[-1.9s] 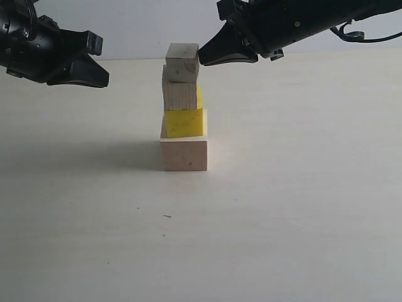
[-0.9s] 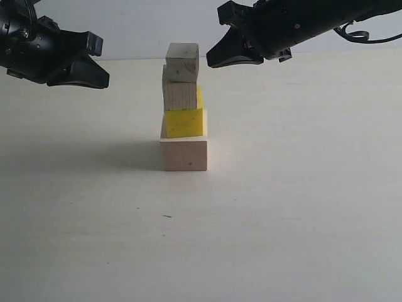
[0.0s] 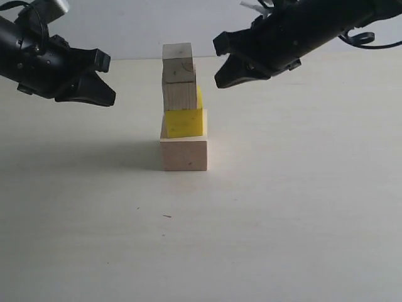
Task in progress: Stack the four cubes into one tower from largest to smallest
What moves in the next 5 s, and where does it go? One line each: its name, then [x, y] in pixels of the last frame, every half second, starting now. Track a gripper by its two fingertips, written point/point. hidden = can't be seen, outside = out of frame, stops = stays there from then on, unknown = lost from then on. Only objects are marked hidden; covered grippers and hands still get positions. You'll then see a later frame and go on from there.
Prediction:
robot's left gripper: [115, 100]/[115, 100] [137, 135]/[137, 135] [150, 149]/[150, 149] [156, 141]/[156, 141] stops
robot's right gripper: [216, 84]/[217, 84] [213, 114]/[213, 114] [212, 115]/[212, 115] [209, 119]/[210, 119] [208, 129]/[208, 129] [205, 133]/[205, 134] [202, 130]/[203, 130] [211, 123]/[212, 123] [212, 120]/[212, 120] stops

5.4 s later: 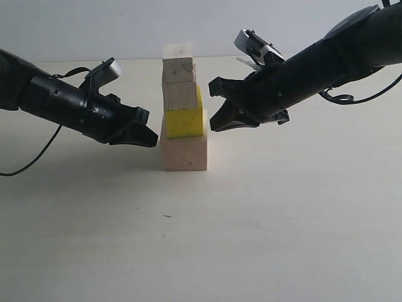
robot's left gripper: [157, 143]/[157, 143] [156, 142]/[156, 142] [155, 142]/[156, 142] [155, 142]/[155, 142] [155, 143]/[155, 143] [155, 143]/[155, 143] [155, 143]/[155, 143] [155, 143]/[155, 143] [132, 147]/[132, 147] [90, 118]/[91, 118] [24, 38]/[24, 38]
robot's right gripper: [211, 127]/[211, 127] [202, 133]/[202, 133] [200, 136]/[200, 136] [210, 139]/[210, 139] [212, 137]/[213, 138] [216, 134]/[216, 134] [207, 128]/[208, 128] [203, 126]/[203, 126] [231, 108]/[231, 108] [266, 112]/[267, 112] [317, 44]/[318, 44]

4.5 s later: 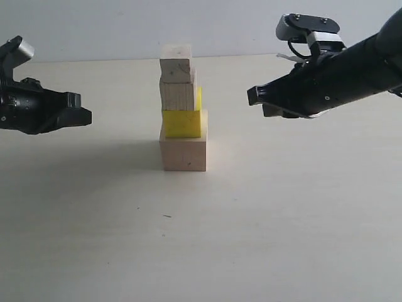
robot's left gripper: [91, 118]/[91, 118] [32, 47]/[33, 47] outside outside outside outside outside outside outside outside outside
robot's right gripper: [264, 112]/[264, 112] [314, 44]/[315, 44] outside outside outside stops

